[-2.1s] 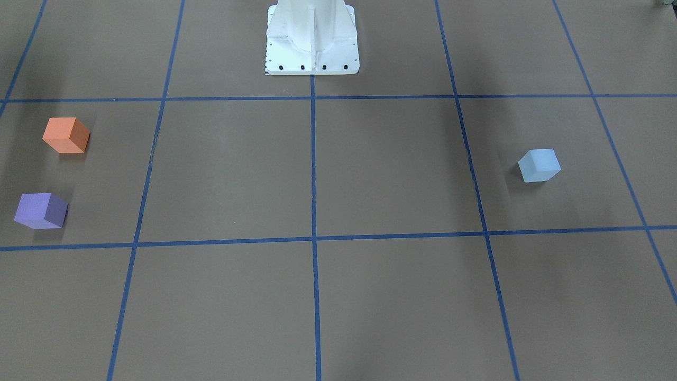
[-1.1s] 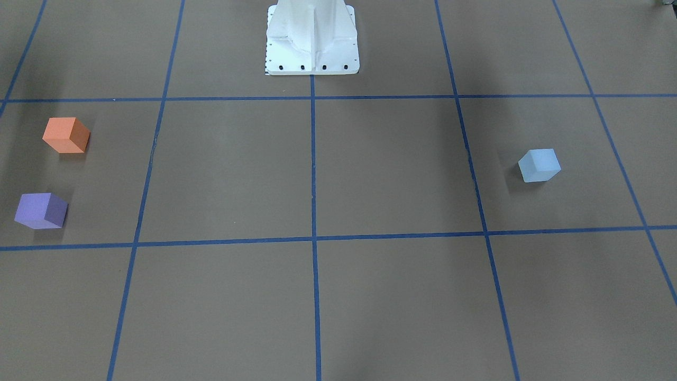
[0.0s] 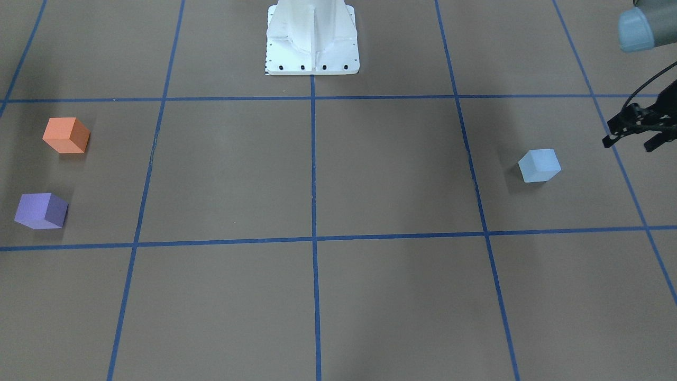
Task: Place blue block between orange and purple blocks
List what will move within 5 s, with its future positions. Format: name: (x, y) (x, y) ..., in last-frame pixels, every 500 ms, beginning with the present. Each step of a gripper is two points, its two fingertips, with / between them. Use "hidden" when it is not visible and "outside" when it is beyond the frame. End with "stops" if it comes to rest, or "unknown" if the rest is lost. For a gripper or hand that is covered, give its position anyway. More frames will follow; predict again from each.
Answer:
light blue block: (540, 165) (540, 165) (540, 165) (540, 165) (540, 166) (539, 167) (528, 156) (508, 149) (440, 161) (372, 173) (312, 184)
robot's left gripper: (629, 152)/(591, 150) (585, 161)/(550, 164) (572, 167)/(537, 170) (570, 173)/(536, 175) (567, 172)/(533, 173) (552, 167)/(523, 169) (545, 160)/(524, 161) (518, 145)/(494, 147) (442, 147)/(416, 149) (356, 162)/(331, 164) (324, 182)/(300, 183)

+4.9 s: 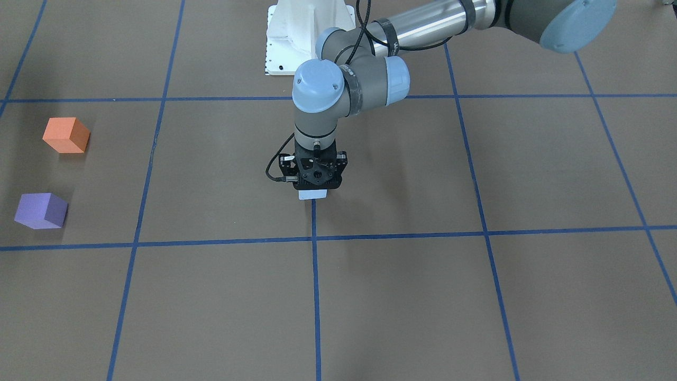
robot's left gripper: (325, 181)/(301, 182) (323, 187)/(300, 187) (328, 189)/(304, 189) (334, 189)/(301, 189) (341, 194)/(304, 195) (378, 196)/(339, 194) (456, 181)/(415, 177) (542, 169)/(499, 163) (591, 165)/(547, 159) (601, 165)/(556, 159) (604, 165)/(559, 160)
robot's right gripper: outside outside outside outside outside outside outside (136, 128)/(78, 128) (269, 142)/(218, 143) (326, 169)/(283, 172) (334, 181)/(295, 185)

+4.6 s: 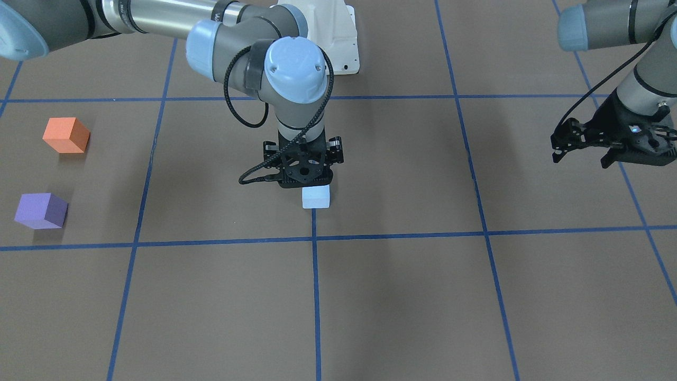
light blue block: (315, 190) (315, 190) (315, 190) (317, 190) (321, 189) (323, 185) (297, 139) (229, 115) (157, 92) (95, 81) (66, 104)
robot's right gripper: (329, 172)/(286, 175) (334, 181)/(295, 185) (335, 186)/(297, 191) (337, 190)/(300, 195) (333, 195)/(302, 199) (340, 188)/(315, 191) (322, 144)/(294, 144) (228, 103)/(195, 102) (153, 82)/(120, 83) (109, 73)/(77, 75) (75, 97)/(46, 100)

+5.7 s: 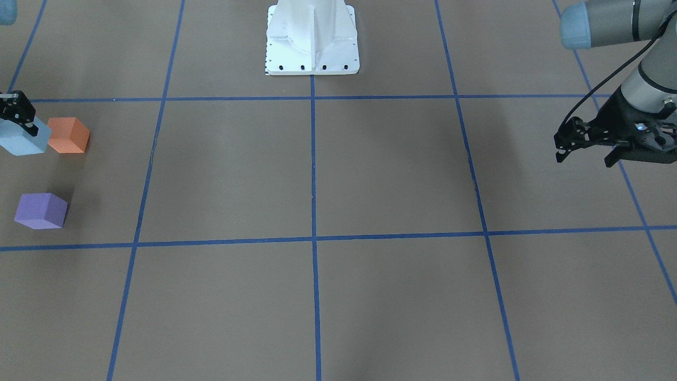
light blue block: (24, 137) (31, 150) (38, 163) (43, 167) (47, 167) (51, 168) (55, 168) stops
robot's left gripper: (605, 164)/(560, 159) (605, 164)/(559, 159) (605, 164)/(560, 159) (605, 164)/(559, 159) (605, 164)/(559, 159) (605, 164)/(559, 159) (605, 164)/(559, 159) (605, 163)/(559, 158) (605, 163)/(559, 158) (607, 160)/(561, 155) (657, 155)/(609, 147)
robot's right gripper: (28, 144)/outside (41, 163)/(11, 167) (49, 167)/(20, 171) (50, 167)/(22, 171) (55, 168)/(27, 171) (63, 168)/(35, 172) (64, 171)/(37, 174) (64, 172)/(37, 175) (68, 170)/(28, 174) (50, 158)/(4, 163) outside

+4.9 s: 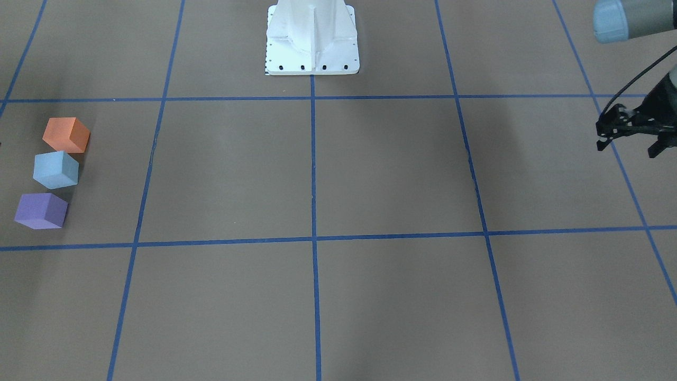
robot's left gripper: (646, 155)/(598, 148) outside outside stops

